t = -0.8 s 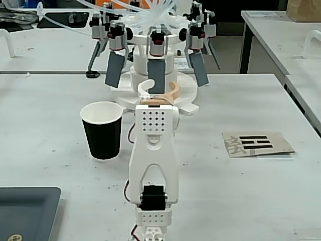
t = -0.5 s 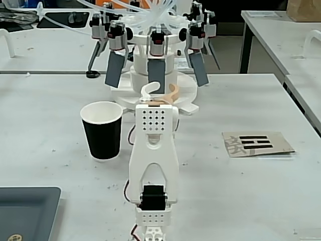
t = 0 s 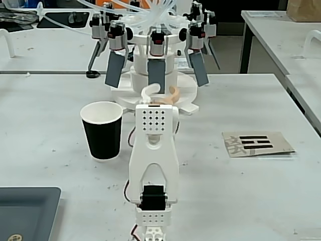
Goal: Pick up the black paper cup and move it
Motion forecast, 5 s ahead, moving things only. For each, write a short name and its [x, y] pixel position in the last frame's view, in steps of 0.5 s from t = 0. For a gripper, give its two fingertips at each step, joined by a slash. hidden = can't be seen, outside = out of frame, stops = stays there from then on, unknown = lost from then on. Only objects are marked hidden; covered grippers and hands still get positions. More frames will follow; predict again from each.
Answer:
white and tan robot gripper: [159, 86]/[171, 88] [160, 88]/[173, 89] [148, 89]/[171, 91] [137, 91]/[169, 92] [114, 97]/[159, 96] [95, 107]/[146, 104] [84, 118]/[137, 112] [75, 127]/[129, 119] [74, 126]/[128, 117] [73, 125]/[126, 117] [72, 125]/[124, 118]

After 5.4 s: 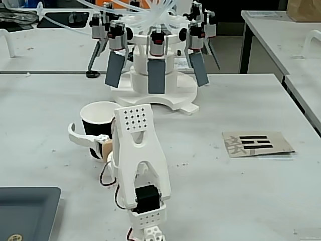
black paper cup: [102, 131] [103, 130] [105, 129] [107, 125] [111, 121] [121, 122] [134, 121] [153, 125] [162, 117] [164, 105] [162, 98]
white and tan robot gripper: [72, 125]/[122, 119] [85, 121]/[122, 119] [92, 119]/[121, 119] [93, 115]/[122, 116] [97, 111]/[127, 110] [106, 111]/[137, 110] [118, 109]/[150, 108] [138, 112]/[170, 114] [149, 104]/[180, 107] [152, 94]/[181, 97] [150, 87]/[178, 90]

